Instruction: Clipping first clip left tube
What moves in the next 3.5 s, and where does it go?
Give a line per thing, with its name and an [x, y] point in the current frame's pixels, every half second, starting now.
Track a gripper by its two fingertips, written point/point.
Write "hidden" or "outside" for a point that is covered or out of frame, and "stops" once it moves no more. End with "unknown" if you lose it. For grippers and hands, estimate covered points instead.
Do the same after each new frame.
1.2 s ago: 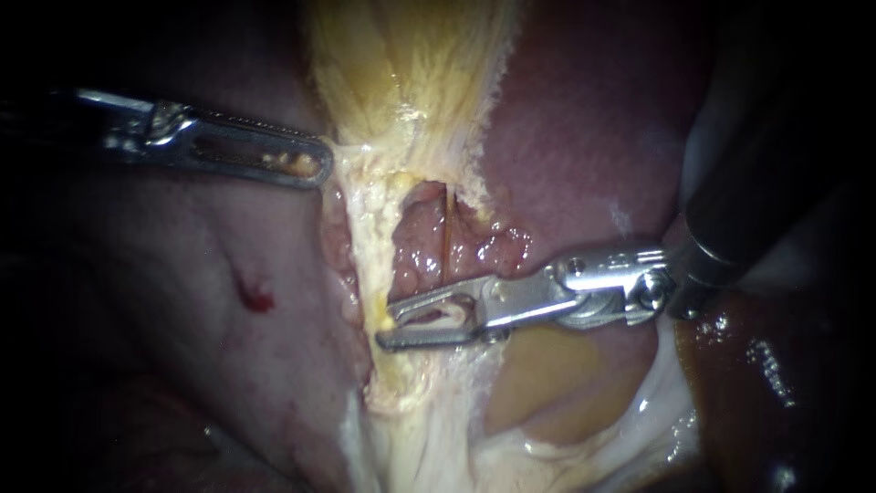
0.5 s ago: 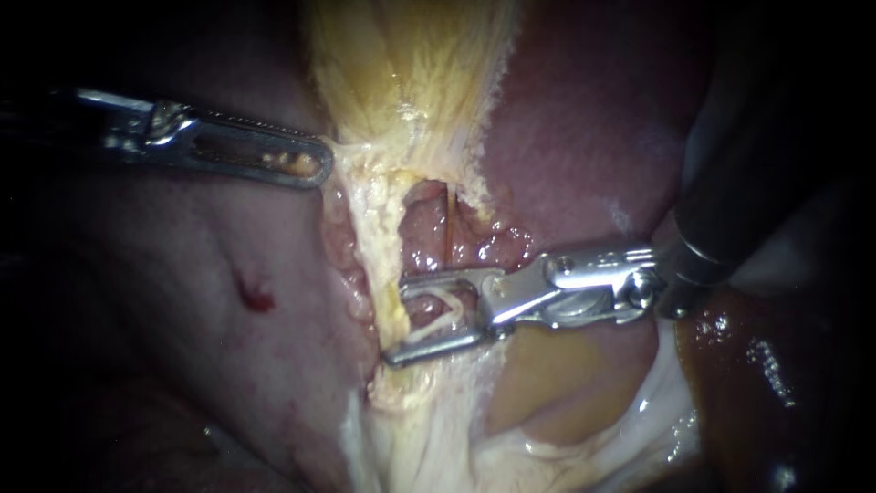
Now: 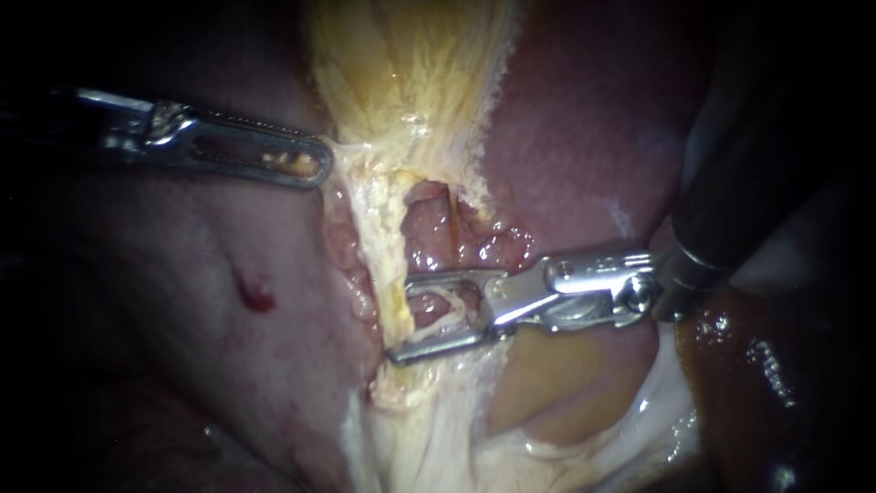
white surgical clip: [430, 314] [431, 316] [403, 349] [381, 369] [389, 385] [390, 386] [387, 381] [384, 376]
right gripper: [385, 289]/[390, 356] [386, 292]/[396, 363] [358, 322]/[361, 402] [323, 348]/[340, 422] [329, 363]/[349, 441] [330, 364]/[350, 442] [330, 371]/[344, 421] [330, 377]/[338, 399]

